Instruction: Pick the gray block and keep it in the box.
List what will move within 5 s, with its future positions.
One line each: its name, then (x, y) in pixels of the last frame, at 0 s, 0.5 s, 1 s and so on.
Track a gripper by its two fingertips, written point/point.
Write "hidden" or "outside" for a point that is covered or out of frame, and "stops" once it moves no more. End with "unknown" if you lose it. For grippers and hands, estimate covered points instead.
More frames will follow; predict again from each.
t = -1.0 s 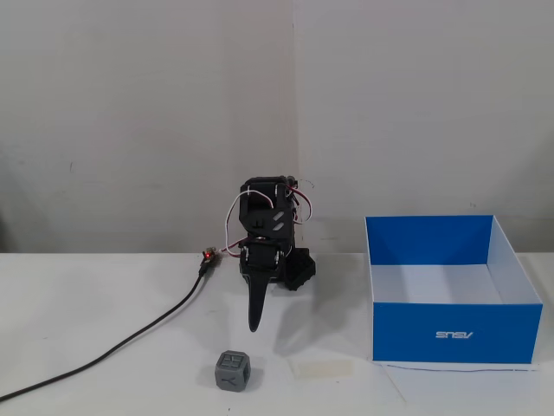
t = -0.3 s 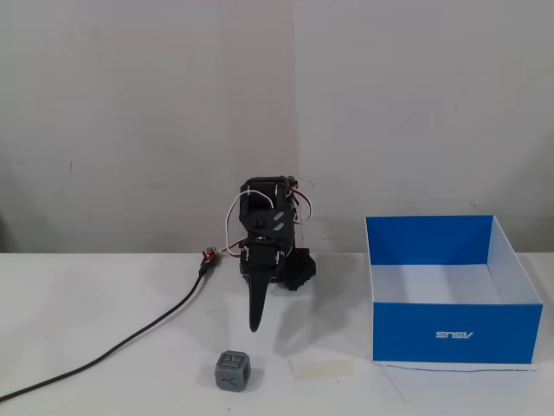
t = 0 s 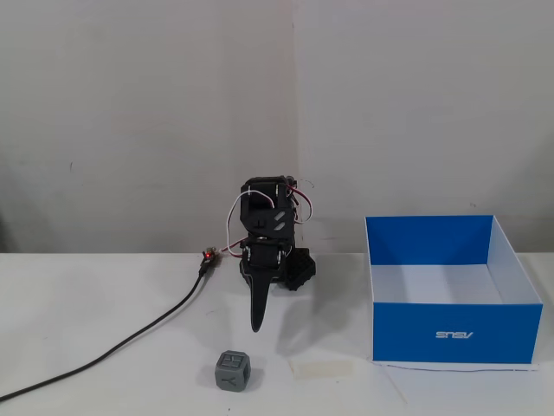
gray block: (233, 371) (233, 371) (233, 371) (233, 371) (233, 371) (233, 371) (234, 369) (235, 366) (233, 358) (248, 330) (313, 280)
gripper: (261, 334)/(261, 334) (261, 334)/(261, 334) (252, 327)/(252, 327) (239, 319)/(239, 320) (236, 333)/(220, 343) (239, 351)/(219, 368) (246, 362)/(229, 379) (246, 369)/(231, 386) (246, 370)/(236, 381) (247, 342)/(238, 349) (313, 297)/(319, 299)

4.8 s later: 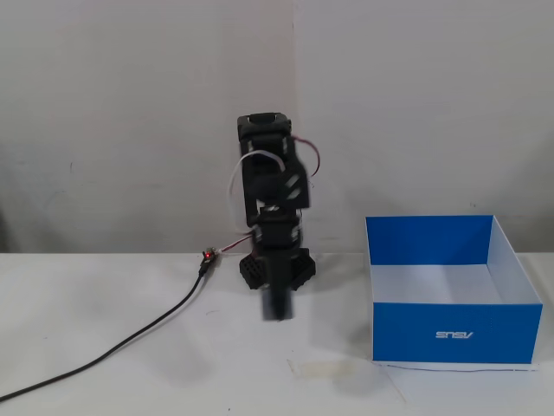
gray block: (278, 303) (366, 245) (423, 227) (441, 236) (464, 303) (469, 319) stops
gripper: (281, 318)/(280, 323) (366, 263)/(380, 261) (419, 243)/(438, 238) (436, 250)/(456, 245) (415, 263)/(453, 262) (379, 250)/(380, 250) (270, 274)/(270, 274) (254, 315)/(254, 315) (251, 324)/(251, 324) (258, 336)/(258, 336) (251, 333)/(251, 333)

